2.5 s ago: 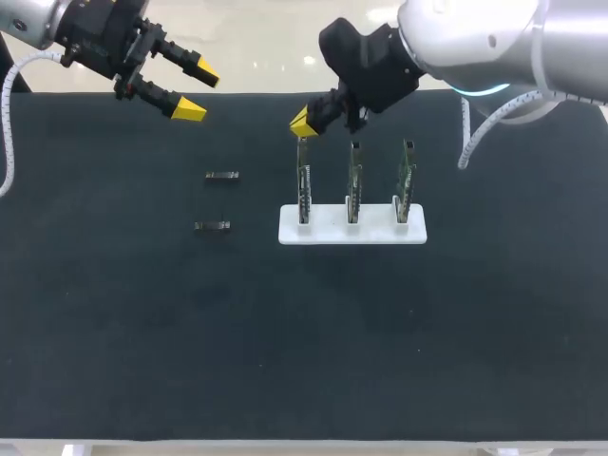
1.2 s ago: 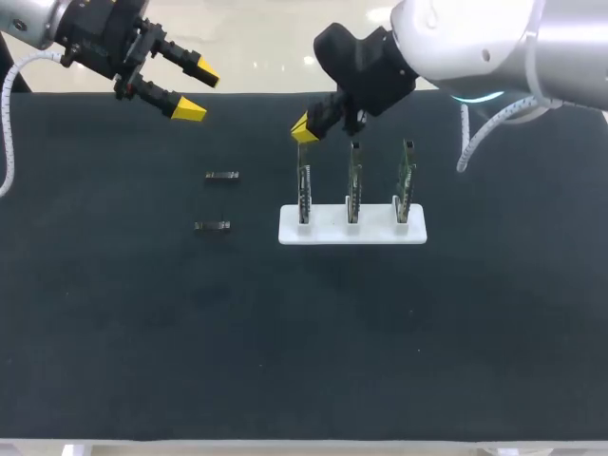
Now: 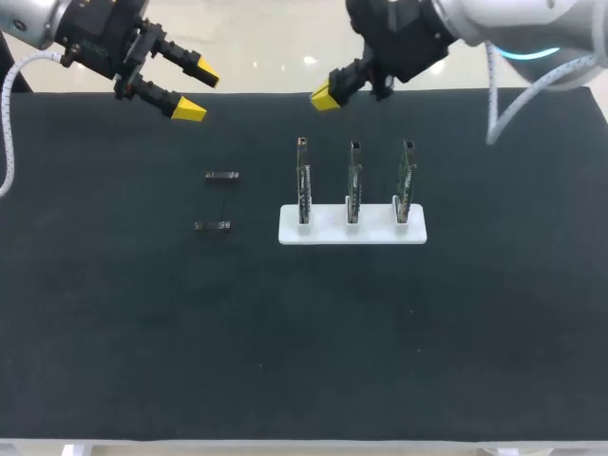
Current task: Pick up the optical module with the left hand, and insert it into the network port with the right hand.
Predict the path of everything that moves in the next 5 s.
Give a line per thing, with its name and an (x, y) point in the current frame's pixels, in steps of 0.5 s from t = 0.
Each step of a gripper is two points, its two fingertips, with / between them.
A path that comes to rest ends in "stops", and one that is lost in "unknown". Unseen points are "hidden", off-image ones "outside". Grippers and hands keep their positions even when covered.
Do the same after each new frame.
robot's left gripper: (219, 78)/(201, 119) (219, 78)/(201, 119) (219, 78)/(201, 119) (219, 78)/(201, 119) (219, 78)/(201, 119) (219, 78)/(201, 119) (201, 104)/(185, 143) (180, 141)/(160, 177) (180, 164)/(167, 199) (181, 180)/(171, 217) (192, 187)/(187, 226)
robot's right gripper: (318, 104)/(318, 104) (372, 101)/(372, 101) (443, 101)/(443, 101) (477, 87)/(477, 87) (482, 95)/(473, 73) (486, 105)/(469, 65) stops

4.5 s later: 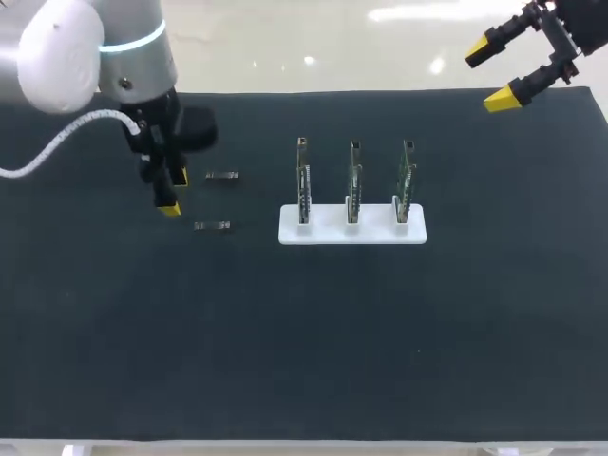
small metal optical module: (212, 226) (212, 226) (212, 226) (212, 226) (212, 226) (212, 226) (212, 226) (212, 226) (212, 226) (212, 225) (212, 202)
robot's left gripper: (181, 180)/(171, 217) (192, 187)/(187, 226) (196, 196)/(192, 236) (197, 201)/(193, 241) (196, 208)/(193, 240) (197, 212)/(194, 239) (197, 213)/(196, 224) (198, 201)/(195, 232) (199, 205)/(195, 245) (196, 219)/(194, 237) (204, 205)/(201, 221)

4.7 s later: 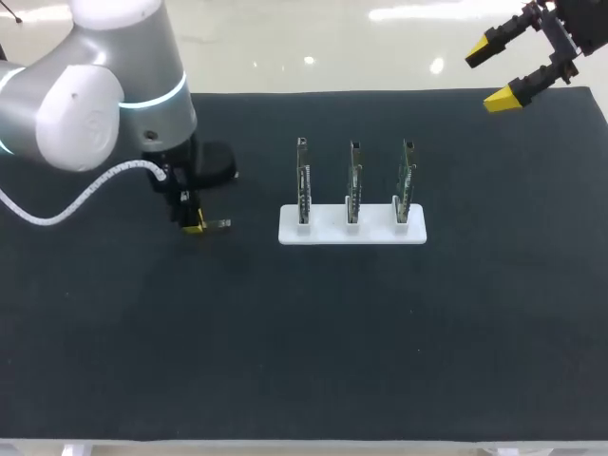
small metal optical module: (213, 224) (212, 187) (197, 141) (187, 120) (191, 108) (248, 100) (290, 105) (303, 102) (310, 97) stops
robot's left gripper: (196, 219)/(195, 235) (201, 188)/(197, 204) (187, 141)/(179, 157) (180, 122)/(172, 139) (183, 119)/(174, 137) (252, 105)/(247, 124) (289, 113)/(287, 132) (307, 111)/(305, 129) (311, 105)/(308, 122) stops
robot's right gripper: (486, 105)/(469, 65) (486, 105)/(469, 65) (486, 105)/(469, 65) (486, 105)/(469, 65) (486, 105)/(469, 65) (486, 105)/(469, 65) (486, 105)/(469, 65) (486, 105)/(469, 65) (486, 105)/(469, 65) (484, 106)/(466, 66) (419, 82)/(416, 48)

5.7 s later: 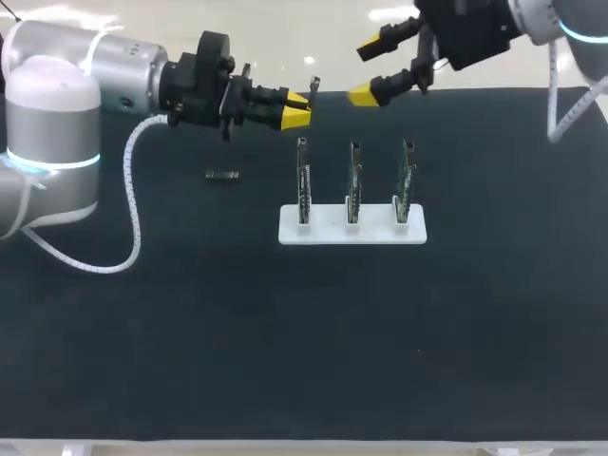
robot's left gripper: (312, 104)/(308, 121) (312, 104)/(308, 121) (312, 104)/(308, 121) (312, 104)/(308, 121) (312, 104)/(308, 121) (312, 101)/(308, 124) (312, 93)/(304, 134) (256, 91)/(247, 132) (214, 89)/(200, 130) (213, 100)/(205, 143) (211, 100)/(206, 144)
robot's right gripper: (353, 98)/(361, 57) (321, 95)/(328, 56) (302, 100)/(312, 61) (301, 102)/(313, 66) (303, 88)/(307, 75) (304, 85)/(306, 79) (304, 84)/(306, 78) (301, 82)/(303, 76) (297, 81)/(299, 75) (291, 81)/(293, 75) (292, 80)/(293, 74)

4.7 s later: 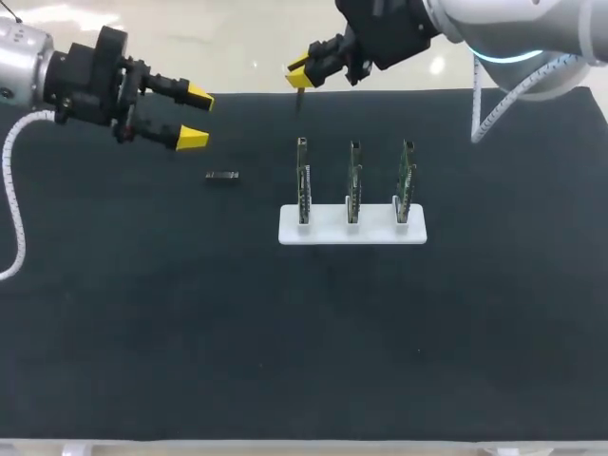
small metal optical module: (300, 93) (306, 98) (339, 111) (345, 117) (351, 123) (353, 124) stops
robot's right gripper: (292, 81)/(293, 74) (297, 87)/(298, 80) (330, 102)/(329, 95) (342, 105)/(341, 99) (344, 113)/(343, 107) (346, 115)/(346, 109) stops

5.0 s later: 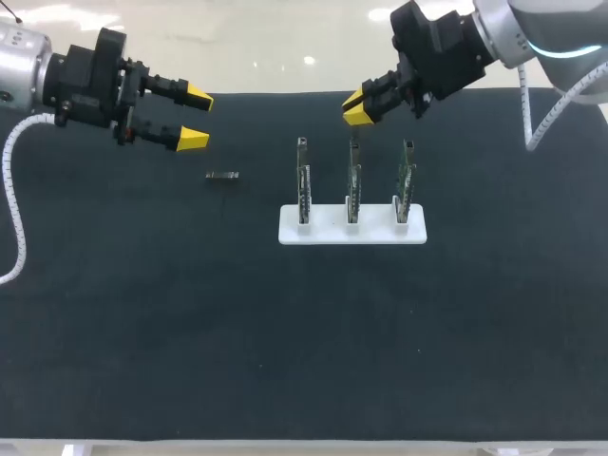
small metal optical module: (355, 128) (356, 127) (356, 129) (357, 130) (358, 131) (359, 132) (357, 134) (356, 146) stops
robot's right gripper: (348, 119)/(348, 112) (348, 117)/(348, 111) (349, 119)/(349, 113) (351, 120)/(350, 114) (353, 121)/(353, 115) (353, 121)/(353, 115) (351, 122)/(351, 116) (350, 130)/(349, 110) (352, 126)/(351, 114) (353, 126)/(353, 126) (351, 131)/(351, 130)

